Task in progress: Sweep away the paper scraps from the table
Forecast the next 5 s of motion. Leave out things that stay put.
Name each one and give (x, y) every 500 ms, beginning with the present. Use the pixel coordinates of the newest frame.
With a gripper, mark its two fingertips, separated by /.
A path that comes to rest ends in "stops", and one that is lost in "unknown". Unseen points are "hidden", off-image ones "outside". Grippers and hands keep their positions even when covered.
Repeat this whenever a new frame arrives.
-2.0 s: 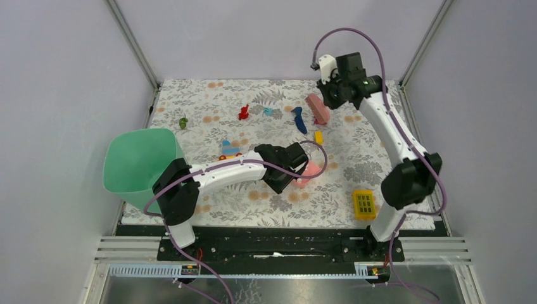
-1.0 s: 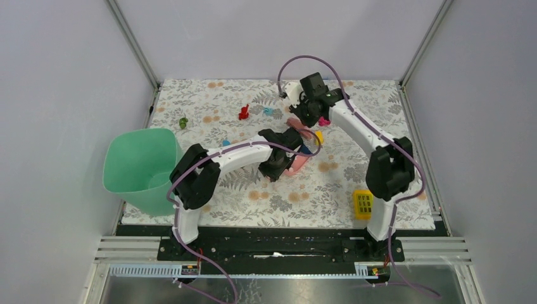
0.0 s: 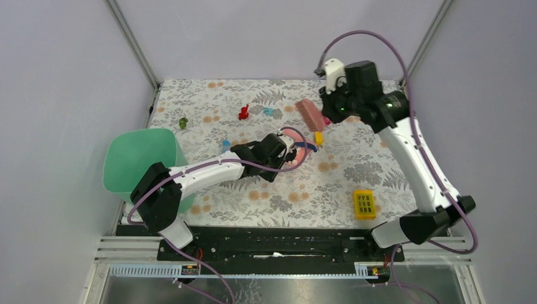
pink hand brush: (313, 114) (339, 143) (343, 154) (337, 153) stops
pink dustpan: (290, 153) (284, 137) (262, 129) (233, 125) (191, 118) (152, 123) (140, 129) (139, 134) (145, 136) (147, 127) (172, 117)
long dark blue paper scrap: (306, 146) (300, 132) (278, 123) (248, 115) (196, 110) (144, 120) (129, 131) (128, 140) (131, 142) (135, 130) hidden
white paper scraps: (290, 151) hidden hidden hidden (185, 127) (156, 131) (142, 138) (142, 146) (143, 149) hidden hidden
black paper scrap: (291, 155) (286, 142) hidden hidden (184, 128) (157, 136) hidden hidden hidden hidden hidden
robot's left gripper: (269, 172)/(274, 175) (268, 167)/(273, 170) (245, 160)/(251, 163) (220, 164)/(227, 165) (198, 162)/(206, 160) (168, 165)/(173, 160) (174, 167)/(176, 162) (174, 161)/(172, 156) (183, 158)/(179, 153) (181, 150)/(175, 145) (189, 150)/(183, 146)
robot's right gripper: (324, 112)/(325, 111) (356, 141)/(357, 141) (346, 152)/(347, 151) (340, 152)/(342, 152) stops

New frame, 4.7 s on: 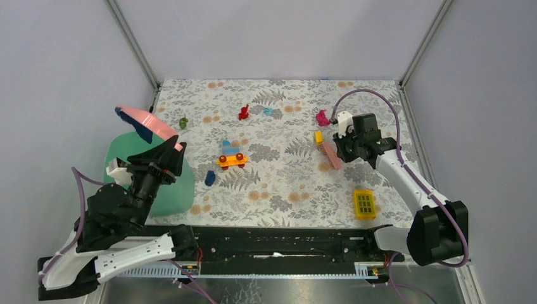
pink hand brush: (335, 153) (335, 153) (335, 153) (335, 154) (336, 154) (337, 154) (337, 155) (335, 155) (310, 148) (265, 143) (238, 149)
pink dustpan: (149, 123) (194, 111) (240, 98) (273, 143) (285, 182) (285, 184) (284, 185) (283, 184) (270, 172) (244, 141) (230, 120)
robot's left gripper: (184, 141)/(178, 136) (184, 144)/(178, 140) (215, 125)/(218, 121) (265, 174)/(271, 178) (260, 205)/(265, 209) (269, 207)/(279, 214) (265, 207)/(272, 211) (268, 207)/(272, 209) (257, 200)/(262, 201) (231, 173)/(237, 172) (226, 156)/(232, 156)
robot's right gripper: (338, 155)/(339, 154) (337, 155)/(339, 154) (337, 155)/(338, 154) (340, 153)/(341, 152) (342, 155)/(344, 154) (345, 155)/(346, 155) (344, 156)/(346, 156) (344, 156)/(346, 156) (322, 140)/(323, 139) (278, 133)/(279, 133) (231, 157)/(232, 157)

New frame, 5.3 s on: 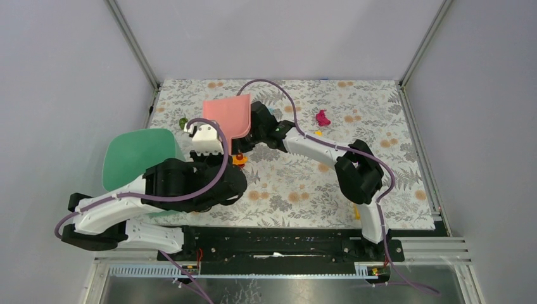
pink hand brush: (231, 153) (238, 166) (289, 160) (312, 108) (324, 93) (329, 106) (344, 117) (348, 130) (327, 155) (315, 157) (297, 129)
pink dustpan: (227, 119) (222, 120) (223, 123) (267, 168) (293, 194) (300, 198) (304, 199) (306, 197) (306, 190) (303, 187) (282, 189)
small dark blue paper scrap: hidden hidden (284, 176) (323, 154) (323, 154) (323, 154) (322, 155) (321, 158) (316, 164) hidden hidden
magenta paper scrap: (323, 118) (323, 118) hidden hidden (323, 118) (325, 125) (328, 141) (329, 154) (321, 166) (309, 193) hidden
robot's left gripper: (224, 158)/(229, 157) (219, 159)/(225, 158) (219, 161)/(225, 161) (250, 200)/(255, 202) (271, 215)/(275, 218) (275, 216)/(279, 218) (279, 217)/(283, 220) (281, 212)/(285, 214) (282, 208)/(285, 210) (277, 207)/(281, 209) (255, 210)/(260, 212)
robot's right gripper: (226, 153)/(227, 152) (244, 165)/(245, 164) (298, 155)/(299, 154) (316, 103)/(318, 102) (327, 91)/(329, 90) (334, 114)/(335, 113) (352, 139)/(353, 137) (351, 123)/(352, 121) (326, 155)/(327, 154) (321, 145)/(322, 144) (295, 99)/(296, 97)

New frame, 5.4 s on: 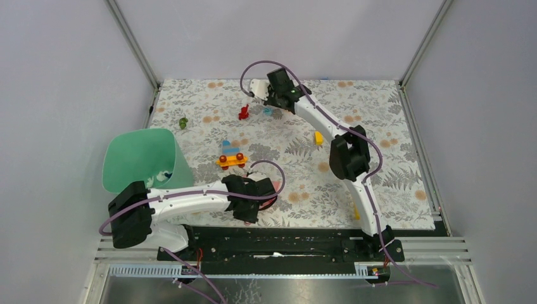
pink hand brush: (281, 107) (280, 144) (282, 153) (280, 134) (275, 120) (292, 147) (294, 156) (294, 163) (294, 165) (294, 165) (299, 149)
pink dustpan: (265, 191) (265, 187) (267, 186) (266, 185) (262, 186) (249, 153) (203, 144) (156, 136) (147, 136) (156, 133) (231, 140)
small dark blue paper scrap: hidden hidden hidden hidden hidden (249, 161) (204, 157) (157, 153) hidden hidden hidden
magenta paper scrap: hidden hidden hidden hidden (267, 191) (254, 153) (201, 154) (146, 156) hidden hidden hidden
light blue paper scrap: (268, 111) (268, 155) hidden hidden (260, 178) (245, 142) hidden hidden hidden hidden hidden
robot's left gripper: (246, 219)/(251, 220) (248, 218)/(253, 219) (253, 216)/(257, 217) (254, 216)/(258, 217) (247, 219)/(252, 219) (242, 191)/(247, 191) (218, 175)/(223, 174) (173, 169)/(175, 166) (178, 168)/(178, 165) (179, 165)/(179, 162) (235, 166)/(240, 165)
robot's right gripper: (281, 99)/(281, 98) (282, 135)/(282, 133) (287, 159)/(287, 157) (286, 127)/(286, 125) (277, 118)/(278, 117) (298, 146)/(299, 144) (303, 164)/(304, 163) (303, 165)/(304, 163) (303, 165)/(304, 163) (303, 164)/(304, 163) (305, 156)/(306, 155)

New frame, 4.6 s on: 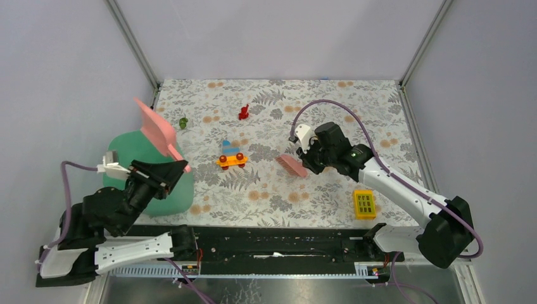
pink hand brush: (294, 165) (300, 143) (310, 137) (311, 143) (310, 144) (305, 144) (248, 102) (220, 109) (209, 113) (223, 111) (238, 109)
pink dustpan: (159, 132) (259, 143) (265, 186) (272, 191) (270, 190) (268, 191) (260, 190) (258, 198) (258, 204) stops
green paper scrap: (183, 123) (183, 123) (183, 123) (183, 123) (183, 123) (183, 123) (183, 123) (183, 123) (188, 122) (203, 119) (217, 115)
robot's left gripper: (187, 164)/(188, 161) (250, 179)/(255, 180) (243, 217)/(248, 220) (248, 209)/(260, 213) (251, 208)/(261, 212) (252, 211)/(257, 213) (245, 212)/(251, 213) (243, 220)/(249, 222) (245, 232)/(251, 234) (246, 235)/(252, 237) (249, 235)/(255, 237)
robot's right gripper: (303, 164)/(304, 163) (309, 145)/(310, 144) (320, 138)/(321, 137) (320, 144)/(322, 143) (319, 145)/(320, 144) (315, 144)/(317, 143) (262, 98)/(263, 97) (231, 104)/(232, 104) (217, 113)/(217, 114) (212, 117)/(212, 118) (219, 117)/(220, 118)

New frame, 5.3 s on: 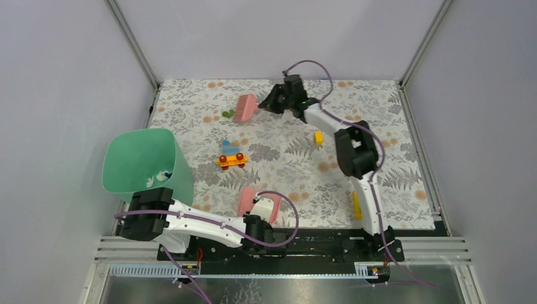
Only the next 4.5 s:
pink hand brush: (248, 107) (244, 99) (241, 107) (249, 112) (295, 132) (309, 116) (312, 107) (295, 129) (291, 167) (298, 160)
pink dustpan: (258, 207) (251, 205) (245, 204) (246, 204) (242, 197) (257, 194) (271, 194) (280, 192) (284, 187) (284, 188)
red paper scrap: hidden hidden (245, 114) hidden (300, 137) (299, 136) (298, 136) (298, 136) hidden hidden
green paper scrap: (227, 113) (231, 114) hidden hidden (284, 140) (288, 143) (291, 145) (291, 145) hidden hidden
robot's left gripper: (248, 234)/(254, 236) (242, 233)/(248, 234) (237, 234)/(243, 234) (237, 233)/(244, 234) (232, 227)/(238, 228) (239, 224)/(245, 226) (254, 218)/(259, 221) (261, 217)/(266, 220) (264, 214)/(269, 217) (266, 215)/(271, 218)
robot's right gripper: (258, 107)/(259, 107) (266, 92)/(267, 92) (254, 105)/(255, 106) (262, 109)/(263, 110) (308, 126)/(309, 127) (321, 97)/(322, 97) (315, 105)/(316, 103) (297, 124)/(297, 122) (295, 163)/(296, 162) (304, 149)/(305, 147)

